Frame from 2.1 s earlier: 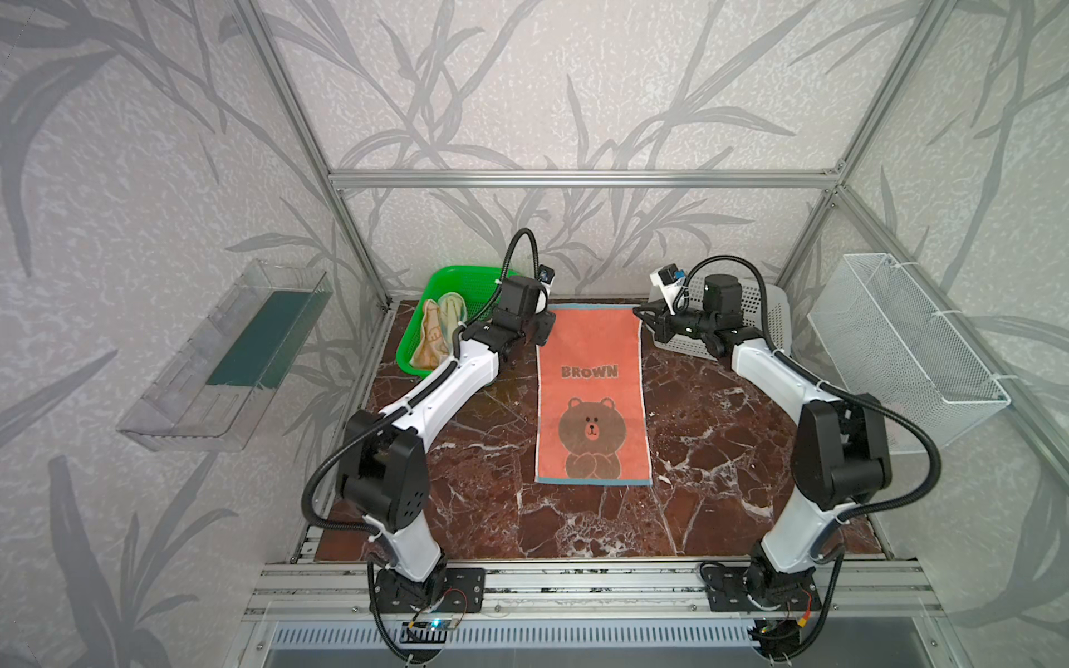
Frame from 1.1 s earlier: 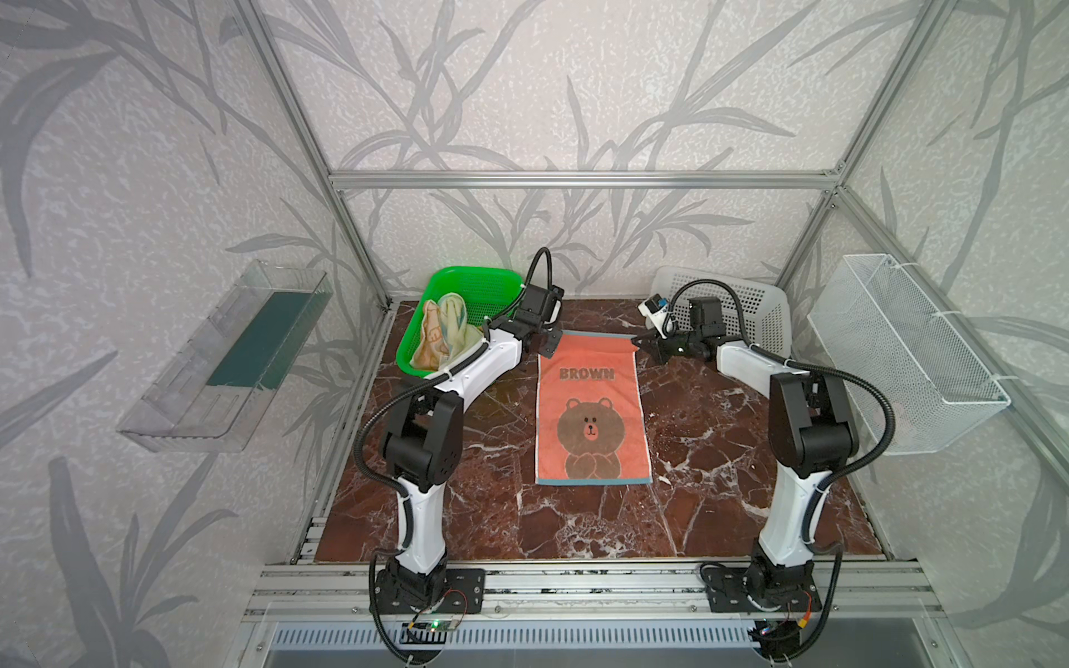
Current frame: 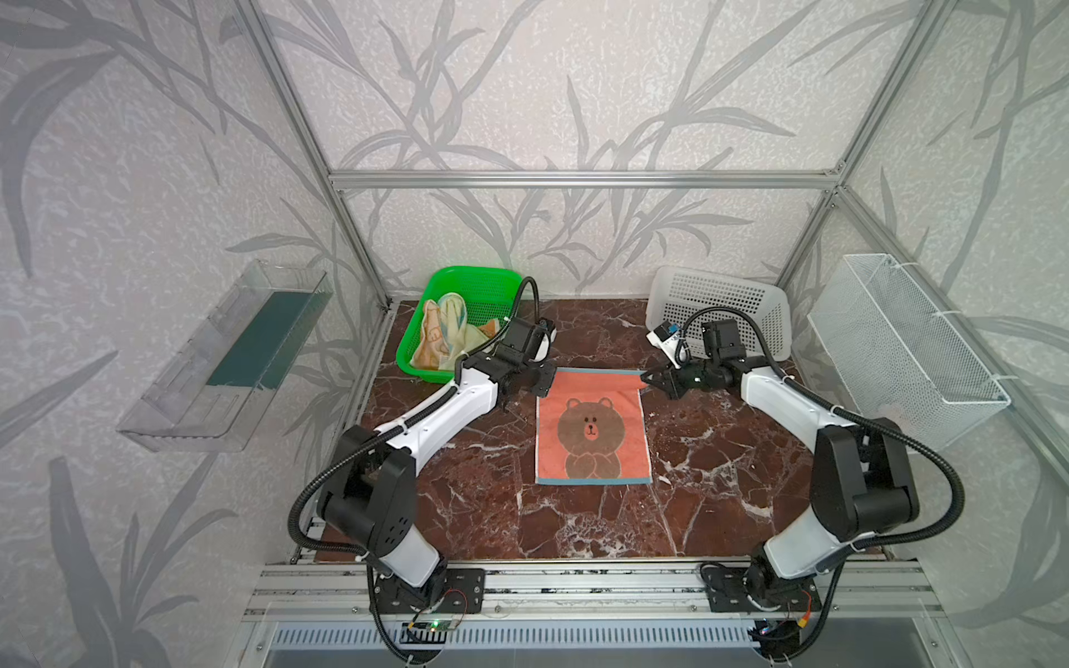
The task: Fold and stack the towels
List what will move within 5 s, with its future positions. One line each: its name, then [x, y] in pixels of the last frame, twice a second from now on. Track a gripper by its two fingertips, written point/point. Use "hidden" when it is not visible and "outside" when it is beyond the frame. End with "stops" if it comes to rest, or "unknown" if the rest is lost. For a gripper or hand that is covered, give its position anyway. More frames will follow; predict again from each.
robot's left gripper: [545, 371]/[545, 371] [547, 390]/[547, 390] [545, 395]/[545, 395] [543, 416]/[543, 416] [546, 428]/[546, 428] [548, 438]/[548, 438] [548, 454]/[551, 455] [543, 455]/[554, 460] [534, 447]/[550, 453] [539, 385]/[555, 390] [540, 377]/[553, 382]
robot's right gripper: [643, 378]/[643, 377] [645, 401]/[645, 400] [646, 409]/[647, 409] [644, 431]/[644, 430] [643, 442]/[643, 442] [640, 447]/[642, 446] [635, 458]/[641, 456] [633, 473]/[646, 471] [634, 453]/[648, 449] [626, 399]/[643, 391] [630, 389]/[644, 381]

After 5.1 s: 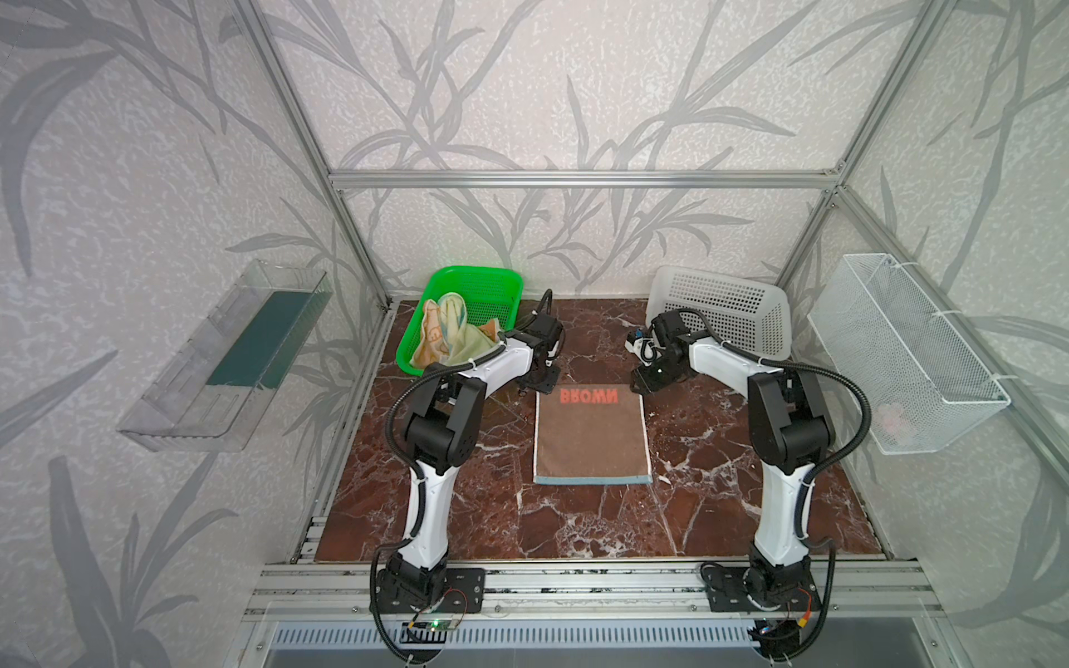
robot's left gripper: [540, 378]/[553, 384] [542, 380]/[550, 383] [546, 381]/[549, 382] [549, 382]/[549, 382] [544, 379]/[544, 379] [540, 370]/[540, 370] [537, 362]/[537, 362] [535, 371]/[535, 371] [536, 389]/[536, 389] [537, 402]/[537, 402] [537, 416]/[537, 416]
robot's right gripper: [631, 390]/[645, 382] [629, 391]/[643, 383] [635, 390]/[640, 386] [637, 389]/[638, 389] [636, 384]/[636, 384] [633, 374]/[634, 374] [634, 370]/[634, 369] [635, 384]/[635, 383] [636, 395]/[636, 395] [638, 414]/[639, 414] [637, 426]/[637, 426]

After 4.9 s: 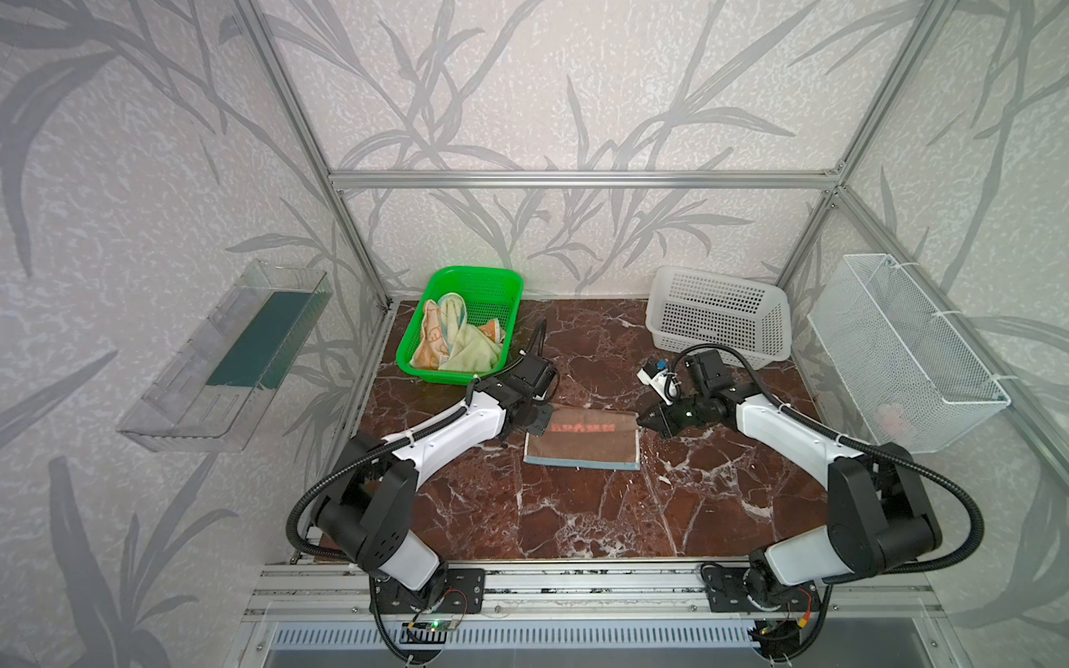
robot's left gripper: [537, 414]/[537, 414] [532, 426]/[532, 426] [533, 433]/[533, 433] [534, 435]/[534, 435] [522, 441]/[535, 446] [530, 432]/[544, 437] [539, 438]/[552, 442] [539, 442]/[552, 446] stops
robot's right gripper: [637, 423]/[638, 422] [638, 440]/[638, 439] [641, 445]/[641, 445] [638, 455]/[639, 455] [636, 471]/[646, 468] [629, 450]/[640, 447] [622, 478]/[632, 476] [623, 467]/[642, 463] [626, 450]/[653, 450] [623, 449]/[644, 451] [616, 444]/[626, 445]

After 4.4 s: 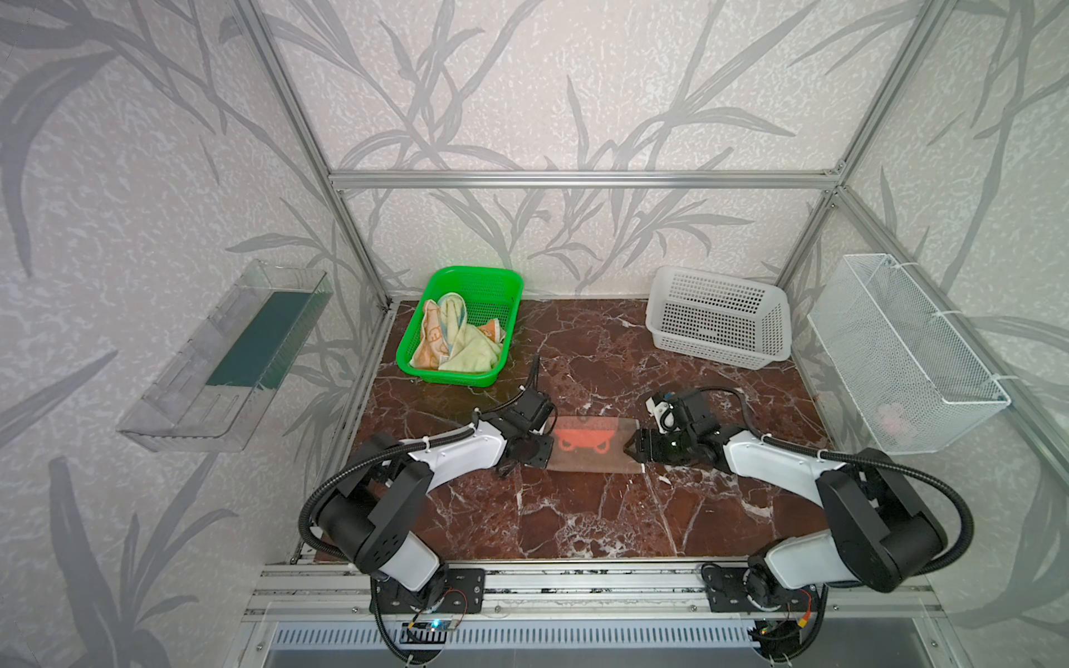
orange and brown bear towel: [588, 444] [586, 442] [583, 440] [591, 402] [600, 357] [611, 322] [632, 313] [650, 305] [668, 302] [688, 312] [703, 322]
robot's left gripper: [538, 447]/[551, 451] [539, 447]/[551, 451] [541, 446]/[554, 450] [537, 425]/[570, 436] [530, 424]/[567, 435] [530, 424]/[566, 435] [531, 424]/[566, 436] [533, 427]/[568, 438] stops
robot's right gripper: [625, 450]/[648, 452] [617, 445]/[630, 446] [612, 440]/[614, 440] [610, 389]/[611, 388] [623, 341]/[625, 341] [632, 305]/[633, 305] [650, 295]/[651, 295] [669, 288]/[671, 288] [695, 288]/[696, 288] [712, 318]/[713, 318] [730, 324]/[731, 325]

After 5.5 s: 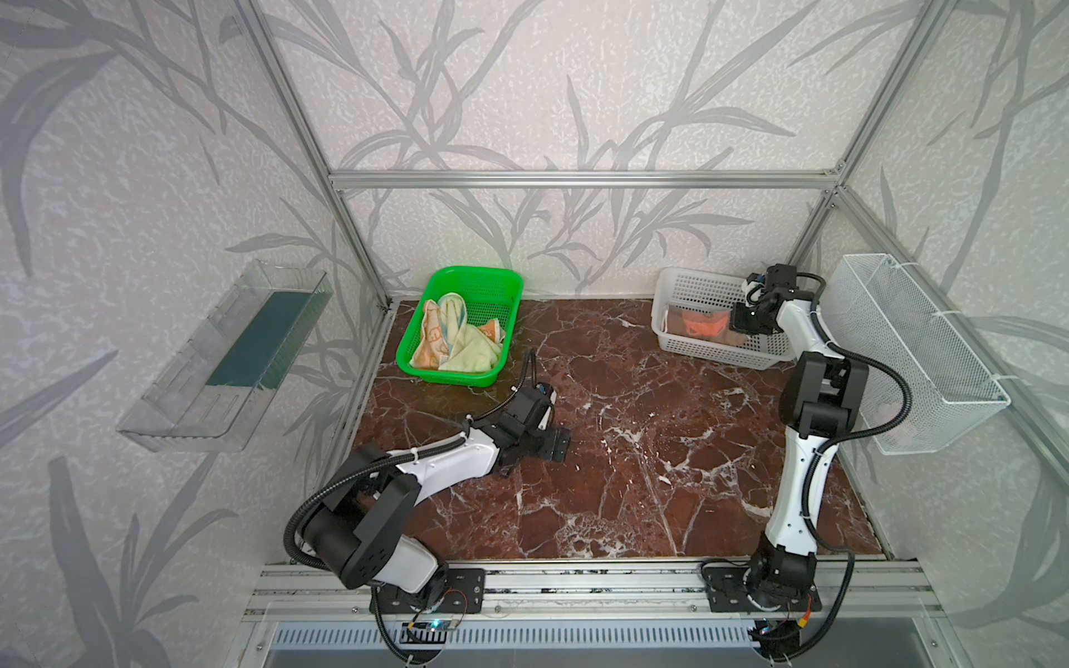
pale yellow towel: [464, 337] [464, 337] [464, 337] [464, 337] [464, 337] [464, 337] [464, 337] [464, 337] [466, 340] [506, 360] [556, 383]
robot's left gripper: [540, 431]/[573, 442] [541, 431]/[574, 441] [542, 429]/[575, 440] [535, 418]/[571, 427] [509, 395]/[549, 405] [451, 357]/[493, 354] [449, 352]/[480, 346] [456, 340]/[480, 336] [462, 340]/[472, 339] [475, 310]/[475, 310] [560, 330]/[560, 330]
robot's right gripper: [732, 325]/[733, 325] [727, 327]/[753, 331] [728, 325]/[764, 330] [712, 315]/[750, 315] [672, 318]/[713, 310] [640, 349]/[680, 335] [646, 354]/[688, 345] [630, 372]/[660, 363] [614, 398]/[640, 385] [597, 403]/[619, 391] [614, 397]/[639, 389]

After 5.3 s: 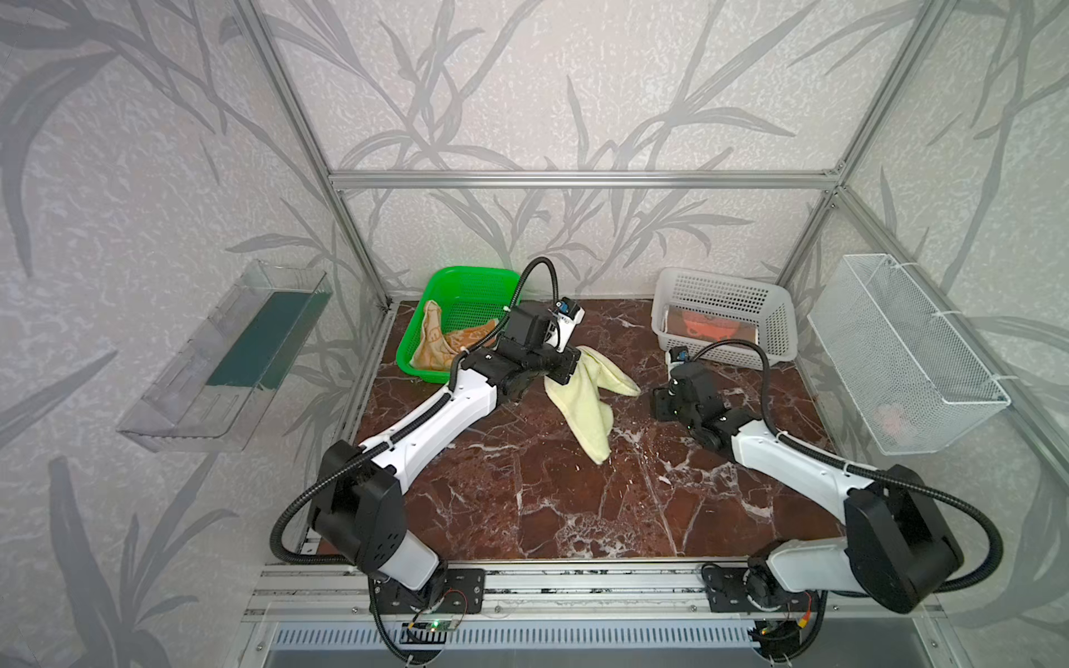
pale yellow towel: [586, 397] [570, 404] [570, 409] [574, 412] [573, 410] [573, 409] [576, 411] [575, 411] [577, 407] [584, 413] [590, 419]
robot's left gripper: [579, 353]/[579, 353] [575, 387]/[575, 387] [595, 395]/[599, 397] [591, 397]/[612, 409] [536, 387]/[562, 394] [492, 395]/[522, 395] [487, 399]/[517, 398] [491, 402]/[521, 403] [512, 399]/[539, 406] [534, 412]/[558, 422] [543, 403]/[565, 412]
robot's right gripper: [649, 392]/[676, 390] [625, 404]/[648, 393] [623, 410]/[645, 398] [637, 401]/[663, 388] [599, 401]/[614, 376] [554, 416]/[558, 389] [550, 423]/[552, 407] [556, 402]/[556, 401] [587, 347]/[587, 347] [602, 356]/[603, 355] [626, 404]/[627, 403]

